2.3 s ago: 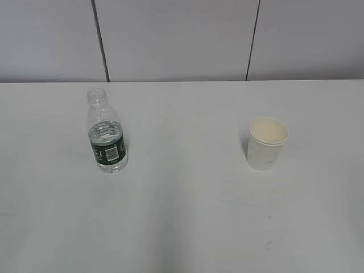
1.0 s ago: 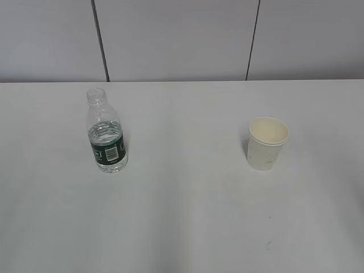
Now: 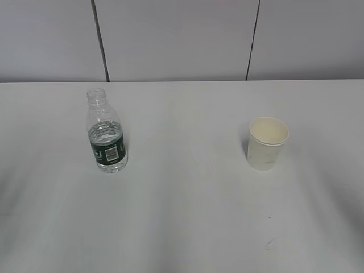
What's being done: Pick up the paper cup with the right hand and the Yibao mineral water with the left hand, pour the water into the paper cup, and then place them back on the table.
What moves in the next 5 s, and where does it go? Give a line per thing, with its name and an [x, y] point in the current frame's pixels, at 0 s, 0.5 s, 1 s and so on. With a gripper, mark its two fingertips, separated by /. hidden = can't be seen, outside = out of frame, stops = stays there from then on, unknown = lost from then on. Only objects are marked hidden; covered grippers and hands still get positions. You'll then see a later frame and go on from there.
white paper cup: [267, 143] [267, 143] [267, 143] [267, 143] [267, 143] [267, 143] [267, 143] [266, 143] [262, 142] [255, 141] [254, 140]
robot's left gripper: outside outside/[9, 112] [42, 112]/[56, 117] [57, 129]/[70, 133] [57, 126]/[70, 131] [57, 141]/[88, 152] [60, 143]/[91, 154] [61, 141]/[91, 152] [61, 141]/[91, 152] [64, 155]/[93, 166] [76, 161]/[103, 173]
robot's right gripper: outside outside [336, 150]/[359, 143] [309, 144]/[330, 140] [299, 184]/[318, 181] [290, 178]/[321, 173] [276, 166]/[309, 163] [255, 156]/[284, 152] [246, 151]/[273, 147] [242, 151]/[263, 147] [242, 151]/[263, 147]

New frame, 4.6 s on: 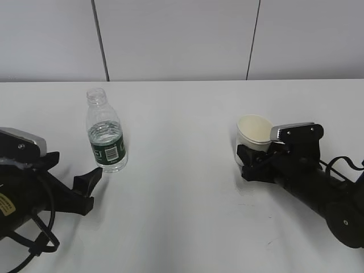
clear water bottle with green label: [106, 133] [106, 133] [106, 133] [107, 133] [109, 133] [117, 127] [117, 126] [114, 125] [110, 123] [106, 121] [103, 119]
white paper cup: [254, 140] [254, 140] [251, 141] [247, 144] [223, 153] [202, 153] [188, 156] [180, 157] [178, 154] [175, 152] [174, 154]
robot's left gripper: [65, 162]/[94, 173] [79, 153]/[106, 164] [99, 133]/[125, 143] [108, 132]/[127, 139] [112, 134]/[126, 139] [123, 130]/[136, 137] [120, 131]/[132, 142] [108, 132]/[118, 145] [111, 127]/[120, 141] [106, 122]/[113, 137] [105, 116]/[110, 133]
robot's right gripper: [242, 151]/[263, 147] [242, 151]/[263, 147] [240, 152]/[261, 148] [237, 153]/[258, 148] [214, 166]/[231, 155] [194, 167]/[208, 153] [182, 170]/[194, 155] [175, 168]/[185, 153] [172, 162]/[181, 148] stops

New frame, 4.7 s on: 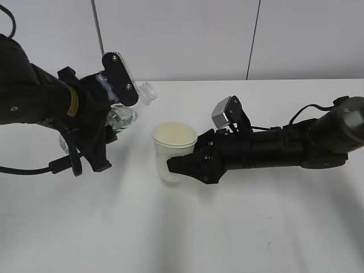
clear water bottle with green label: [104, 120] [103, 118] [101, 116] [99, 112] [96, 106] [93, 101] [92, 98] [92, 97] [91, 96] stops
white paper cup: [175, 151] [173, 155] [170, 158] [163, 158] stops
robot's left gripper: [105, 119]/[112, 135] [105, 116]/[109, 133] [102, 113]/[106, 131] [101, 109]/[103, 127] [100, 104]/[101, 122] [96, 98]/[95, 116] [96, 92]/[94, 110] [94, 89]/[91, 107] [93, 88]/[90, 106] stops
robot's right gripper: [172, 164]/[180, 150] [172, 166]/[181, 152] [165, 175]/[172, 160] [161, 172]/[169, 157] stops

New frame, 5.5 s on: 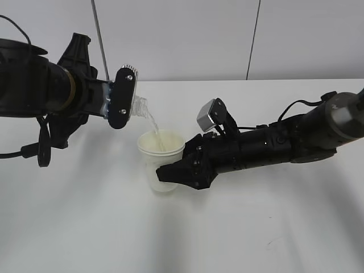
clear water bottle with green label: [89, 93] [89, 93] [89, 93] [89, 93] [89, 93] [91, 98] [99, 108] [108, 110] [104, 101] [99, 92] [97, 88]
white paper cup: [162, 160] [162, 160] [162, 160] [162, 160] [162, 160] [163, 160] [163, 160] [163, 160] [170, 151] [178, 142] [194, 127]
robot's left gripper: [90, 85]/[86, 103] [90, 85]/[86, 103] [90, 85]/[86, 102] [90, 85]/[86, 102] [90, 84]/[86, 102] [93, 94]/[91, 111] [99, 104]/[103, 121] [105, 106]/[113, 121] [89, 96]/[102, 106] [92, 87]/[105, 93] [99, 92]/[111, 97]
robot's right gripper: [162, 173]/[169, 158] [162, 173]/[169, 158] [162, 173]/[169, 158] [162, 173]/[169, 158] [162, 174]/[169, 158] [162, 173]/[169, 158] [162, 173]/[169, 158] [162, 173]/[170, 158] [162, 170]/[170, 156] [171, 156]/[181, 145] [191, 136]/[201, 129]

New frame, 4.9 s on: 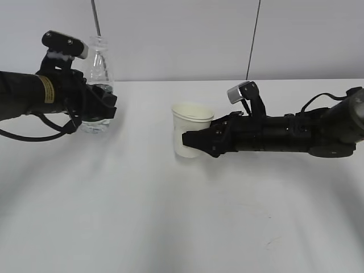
clear water bottle with green label: [97, 88] [93, 91] [94, 90] [95, 91] [97, 93] [98, 95] [99, 101] stops
white paper cup: [192, 130] [209, 113] [220, 104] [229, 101] [230, 107] [231, 111] stops
robot's left gripper: [101, 93]/[112, 98] [99, 96]/[110, 101] [100, 95]/[111, 101] [102, 96]/[113, 101] [107, 101]/[117, 106] [104, 98]/[115, 103] [105, 107]/[116, 111] stops
robot's right gripper: [187, 138]/[198, 131] [203, 123]/[215, 116] [214, 114]/[228, 107] [221, 110]/[237, 104] [224, 113]/[240, 107] [223, 121]/[239, 116] [223, 120]/[240, 115] [223, 120]/[239, 115] [221, 120]/[241, 113] [221, 126]/[241, 119] [230, 126]/[251, 120]

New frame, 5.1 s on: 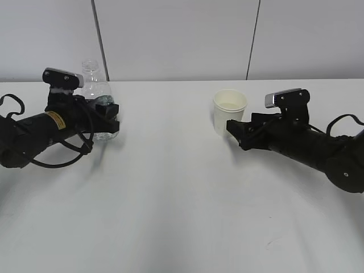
robot's left gripper: [106, 106]/[117, 109] [104, 105]/[119, 110] [98, 104]/[120, 111] [86, 68]/[110, 76] [60, 48]/[88, 54] [18, 53]/[48, 54] outside/[29, 65] outside/[19, 97] outside/[15, 95] outside outside
robot's right gripper: [231, 126]/[253, 120] [243, 118]/[266, 111] [249, 104]/[273, 97] [257, 87]/[283, 79] [269, 75]/[297, 69] [298, 53]/[331, 54] [315, 49]/[353, 49] [327, 75]/outside [328, 95]/outside outside outside

